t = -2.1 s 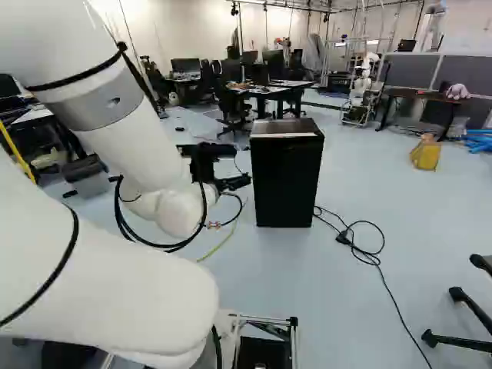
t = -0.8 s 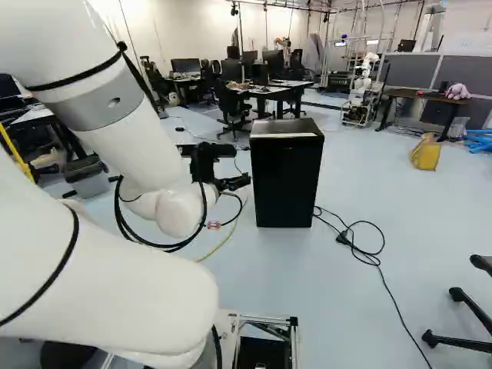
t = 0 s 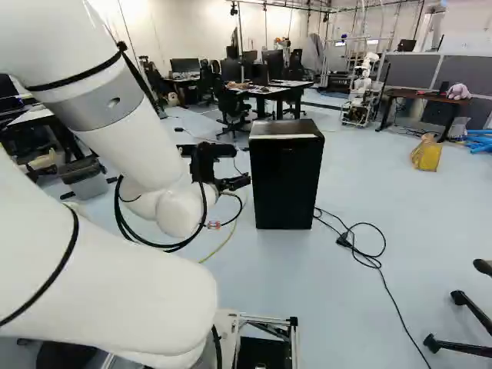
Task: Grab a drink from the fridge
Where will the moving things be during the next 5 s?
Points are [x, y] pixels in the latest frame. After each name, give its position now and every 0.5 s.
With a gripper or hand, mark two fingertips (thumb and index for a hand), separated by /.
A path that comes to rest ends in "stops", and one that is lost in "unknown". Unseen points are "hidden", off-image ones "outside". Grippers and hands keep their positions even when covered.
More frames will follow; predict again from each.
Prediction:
black mini fridge door: [286, 183] [286, 184] [285, 184] [285, 187] [285, 188] [285, 189] [285, 191] [285, 192] [284, 194] stops

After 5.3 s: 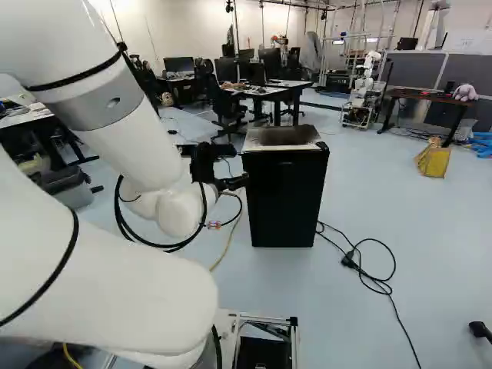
black mini fridge door: [284, 198] [284, 198] [284, 199] [284, 199] [284, 200] [284, 201] [284, 204] [285, 205] stops

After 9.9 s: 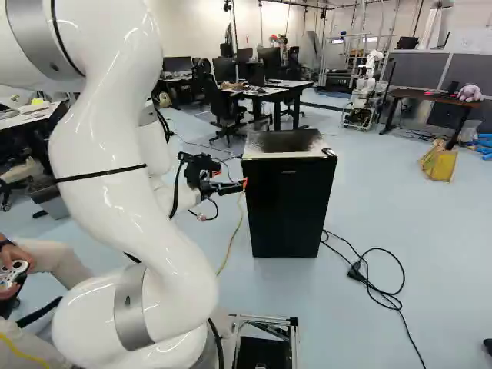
robot gripper: [247, 181]/[221, 169] [248, 181]/[224, 170] [250, 181]/[227, 170] [252, 180]/[229, 168] [254, 178]/[232, 167] [255, 177]/[233, 165] [256, 176]/[235, 164] stops

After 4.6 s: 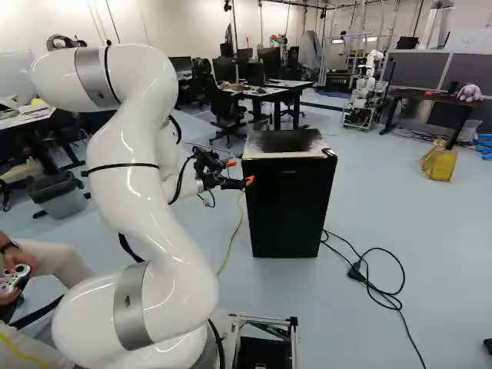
robot gripper: [254, 178]/[237, 162] [254, 177]/[238, 161] [256, 177]/[239, 161] [257, 177]/[241, 161] [259, 177]/[243, 161] [260, 177]/[244, 161] [260, 179]/[244, 163] [260, 181]/[244, 165] [261, 182]/[244, 167] [262, 184]/[246, 168] [265, 185]/[248, 168]
human hand on the right: [12, 272]/[32, 271] [10, 272]/[32, 271] [8, 272]/[32, 271] [7, 273]/[32, 271] [6, 273]/[32, 271] stops

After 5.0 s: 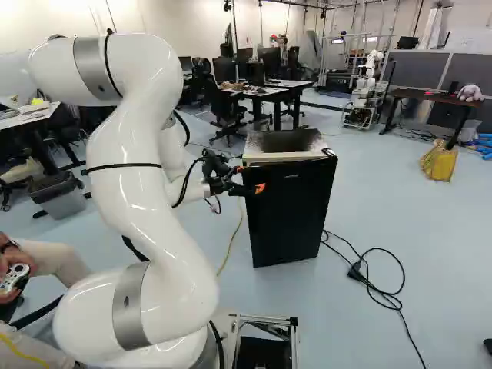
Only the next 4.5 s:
black mini fridge door: [288, 212] [289, 214] [290, 217] [292, 221] [296, 225] [301, 229] [305, 233] [310, 235] [316, 238] [322, 238]
robot gripper: [265, 185]/[248, 168] [267, 190]/[249, 171] [269, 196]/[251, 175] [273, 204]/[255, 182] [280, 216]/[265, 190] [287, 228]/[276, 199] [294, 240]/[287, 208] [304, 248]/[300, 212] [313, 249]/[312, 212] [323, 250]/[325, 213]

